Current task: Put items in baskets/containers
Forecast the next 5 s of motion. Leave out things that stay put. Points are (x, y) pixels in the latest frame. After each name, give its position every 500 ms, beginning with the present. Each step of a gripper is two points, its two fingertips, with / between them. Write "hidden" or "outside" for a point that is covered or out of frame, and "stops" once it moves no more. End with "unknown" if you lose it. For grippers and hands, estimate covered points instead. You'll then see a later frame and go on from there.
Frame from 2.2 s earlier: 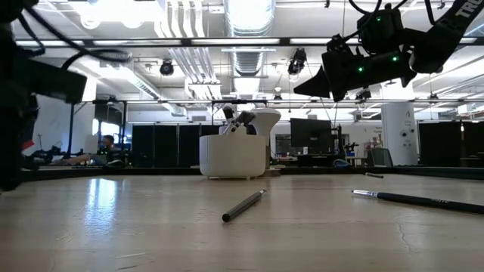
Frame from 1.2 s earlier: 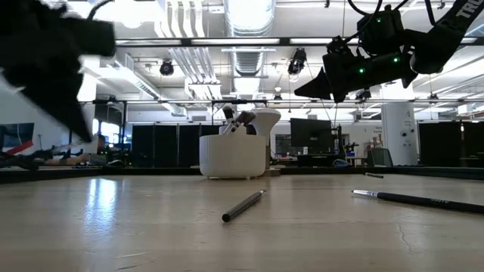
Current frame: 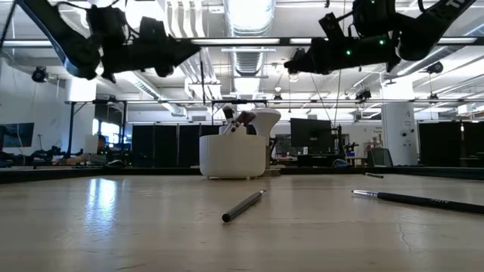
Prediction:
thin black makeup brush: (203, 77) (219, 81) (232, 81) (237, 97) hidden hidden hidden hidden hidden hidden hidden
robot's left gripper: (200, 48)/(200, 48) (214, 56)/(214, 56) (226, 60)/(226, 60) (233, 80)/(233, 80) (237, 96)/(237, 96) (241, 108)/(241, 107) (236, 96)/(237, 93) (218, 93)/(219, 92) (213, 97)/(213, 97) (212, 106)/(212, 106) (211, 108)/(211, 108)
robot's right gripper: (284, 66)/(284, 66) (284, 45)/(284, 45) (294, 53)/(294, 53) (299, 64)/(299, 64) (300, 64)/(300, 64) (300, 63)/(300, 63) (299, 63)/(299, 63) (297, 72)/(297, 72) (322, 114)/(322, 114) (357, 161)/(358, 161) (351, 169)/(356, 169)

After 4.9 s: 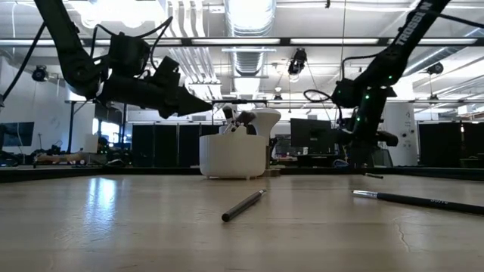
small black makeup brush: (374, 175) (374, 175) (374, 175) (374, 175) (368, 175) (368, 175) (350, 150) (317, 109) (285, 99) (261, 111) (259, 128)
robot's right gripper: (350, 167)/(355, 167) (357, 171)/(362, 171) (360, 172)/(365, 171) (362, 174)/(366, 173) (352, 174)/(357, 175) (348, 181)/(350, 181) (336, 149)/(337, 149) (307, 89)/(307, 89) (272, 77)/(272, 77) (259, 91)/(259, 91) (256, 110)/(257, 110)

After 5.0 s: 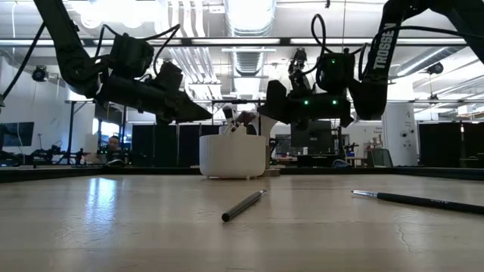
black brush with white lettering: (423, 201) (423, 201) (423, 201) (423, 201) (423, 201) (423, 201) (427, 202) (436, 204) (446, 204) (449, 205) (464, 205)
robot's left gripper: (210, 117)/(210, 117) (211, 116)/(211, 116) (211, 117)/(211, 117) (212, 121)/(212, 121) (216, 120)/(216, 120) (213, 132)/(213, 132) (212, 135)/(212, 135) (212, 136)/(212, 136) (212, 136)/(212, 136) (211, 137)/(211, 137) (209, 140)/(209, 140)
robot's right gripper: (256, 110)/(257, 110) (258, 106)/(262, 108) (286, 96)/(286, 96) (325, 105)/(325, 106) (360, 126)/(360, 127) (356, 161)/(356, 162) (367, 196)/(368, 195) (374, 198)/(373, 198) (396, 177)/(395, 177) (391, 199)/(392, 199) (408, 184)/(408, 183)

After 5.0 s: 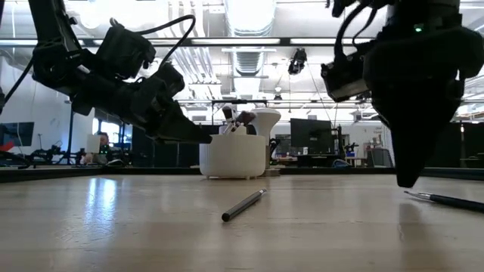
black brush with white lettering: (464, 205) (427, 209) (439, 206) (452, 203) (450, 203) (444, 203) (439, 199) (439, 177) (351, 111) (273, 76) (255, 97)
robot's left gripper: (209, 140)/(209, 140) (209, 140)/(209, 140) (209, 140)/(209, 140) (207, 138)/(207, 138) (216, 131)/(216, 131) (216, 132)/(216, 130) (216, 133)/(215, 131) (215, 137)/(214, 136) (205, 108)/(205, 106) stops
robot's right gripper: (408, 184)/(408, 183) (410, 197)/(409, 196) (426, 179)/(414, 175) (446, 199)/(426, 195) (418, 190)/(405, 187) (398, 179)/(389, 180) (402, 214)/(397, 212) (409, 187)/(408, 186) (309, 80)/(308, 80) (264, 34)/(264, 34) (248, 79)/(248, 79)

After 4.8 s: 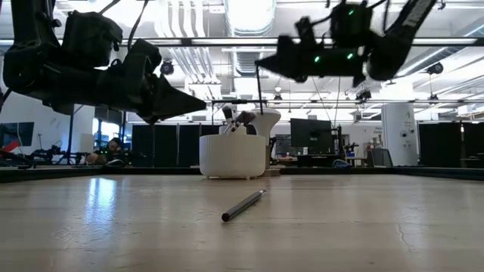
black brush with white lettering: (259, 85) (249, 115) (250, 125) hidden hidden hidden hidden hidden hidden hidden hidden
dark brush with silver ferrule: (244, 206) (244, 206) (244, 206) (244, 206) (244, 206) (244, 206) (244, 206) (250, 206) (258, 205) (250, 204) (234, 206)
robot's left gripper: (204, 106)/(204, 106) (204, 110)/(204, 109) (200, 122)/(200, 122) (208, 128)/(208, 128) (224, 132)/(224, 132) (218, 150)/(227, 145) (240, 178)/(254, 177) (238, 189)/(256, 187) (236, 199)/(243, 199) (240, 168)/(240, 168) (226, 137)/(226, 137)
robot's right gripper: (255, 61)/(255, 61) (244, 94)/(244, 94) (244, 107)/(245, 107) (246, 108)/(249, 110) (284, 103)/(284, 103) (315, 76)/(315, 76) (326, 69)/(326, 69) stops

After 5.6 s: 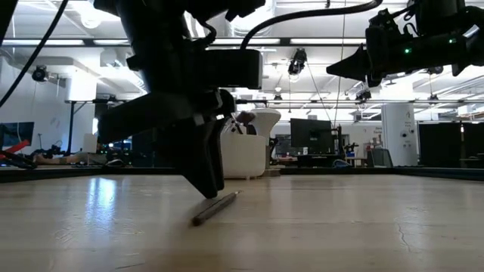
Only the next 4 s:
dark brush with silver ferrule: (216, 208) (221, 207) (227, 207) (218, 206) (207, 203) (190, 188) (206, 153) (230, 117) (254, 82)
robot's left gripper: (212, 186)/(206, 193) (222, 186)/(227, 188) (247, 178)/(258, 176) (256, 184)/(268, 182) (249, 198)/(257, 199) (244, 207)/(244, 207) (260, 137)/(260, 137) (273, 79)/(273, 79) (273, 49)/(273, 49)
robot's right gripper: (325, 71)/(325, 71) (325, 71)/(325, 71) (326, 72)/(326, 72) (326, 72)/(326, 72) (326, 73)/(326, 73) (326, 73)/(326, 73) (326, 73)/(326, 73) (326, 73)/(326, 73) (328, 47)/(328, 47)

